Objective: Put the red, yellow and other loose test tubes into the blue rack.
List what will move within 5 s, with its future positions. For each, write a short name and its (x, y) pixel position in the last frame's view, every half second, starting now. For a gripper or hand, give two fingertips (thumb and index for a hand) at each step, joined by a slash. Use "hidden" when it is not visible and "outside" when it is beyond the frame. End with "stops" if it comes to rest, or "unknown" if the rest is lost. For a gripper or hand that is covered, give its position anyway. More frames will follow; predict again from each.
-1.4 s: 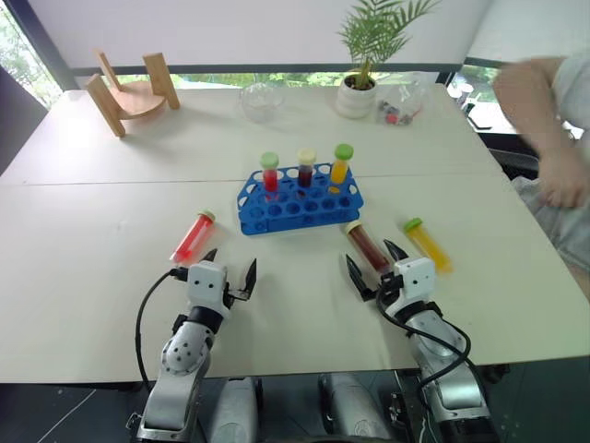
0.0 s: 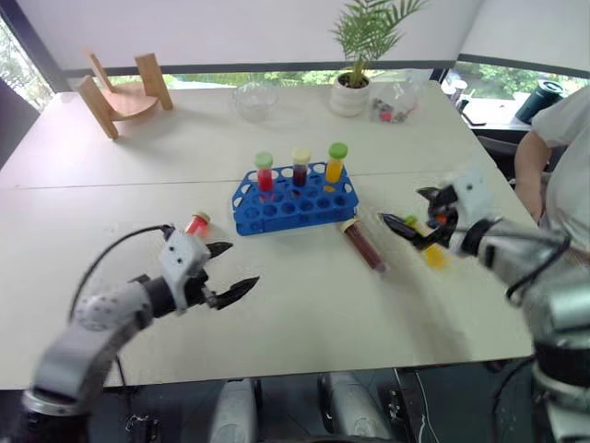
yellow test tube with green cap: (426, 243) (403, 216) (376, 181) (348, 156) (337, 174) (334, 176) (332, 188) (335, 191) (333, 192) hidden hidden
brown test tube with cream cap: (365, 246) (364, 246) (363, 246) (360, 246) (356, 245) (355, 245) (353, 244) (351, 247) (351, 245) (294, 196) (288, 182)
left gripper: (233, 245)/(259, 277) (230, 242)/(249, 281) (228, 236)/(247, 276) (228, 228)/(245, 269) (230, 225)/(249, 268) (232, 226)/(250, 268) (232, 228)/(252, 270) (238, 227)/(258, 267) (237, 230)/(258, 270) (223, 225)/(245, 262) (219, 222)/(242, 259)
right gripper: (379, 214)/(417, 191) (383, 192)/(415, 173) (359, 163)/(386, 150) (336, 139)/(360, 135) (326, 161)/(350, 157) (324, 164)/(346, 161) (343, 197)/(369, 176) (337, 245)/(359, 221) (334, 247)/(349, 231) (275, 189)/(297, 175) (272, 175)/(296, 165)
human hand: (540, 215)/(536, 224) (538, 211)/(533, 221) (538, 209)/(533, 220) (537, 205)/(533, 217) (533, 200)/(527, 215) stops

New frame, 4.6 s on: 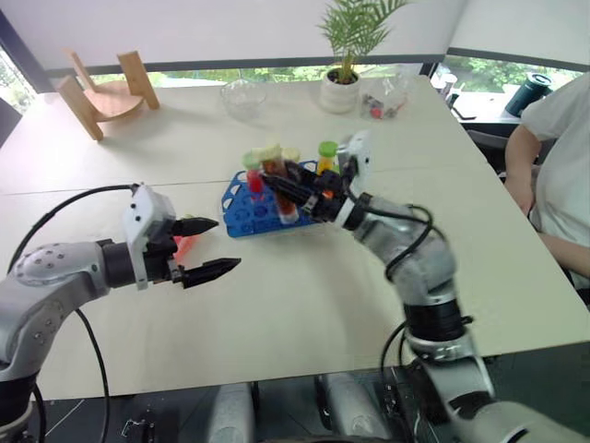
yellow test tube with green cap: hidden (333, 192) (333, 191) (334, 190) (334, 190) (336, 190) (343, 191) stops
brown test tube with cream cap: (279, 184) (290, 182) (296, 185) (297, 197) (296, 197) (299, 197) (304, 197) stops
red test tube with green cap: (180, 242) (178, 242) (178, 243) (178, 243) (177, 243) (178, 243) (202, 200) (250, 173) (262, 182) (268, 186) (271, 191)
left gripper: (219, 223)/(242, 259) (219, 222)/(242, 259) (220, 223)/(242, 260) (218, 223)/(242, 260) (176, 207)/(207, 231) (179, 220)/(208, 239) (203, 184)/(221, 192) (242, 157)/(264, 161) (251, 167)/(275, 171) (259, 172)/(281, 176) (263, 180)/(283, 184)
right gripper: (261, 175)/(284, 162) (275, 175)/(298, 165) (279, 177)/(307, 170) (273, 185)/(312, 178) (293, 241)/(309, 199) (305, 267)/(303, 208) (319, 267)/(318, 208) (320, 251)/(325, 195) (317, 245)/(325, 190) stops

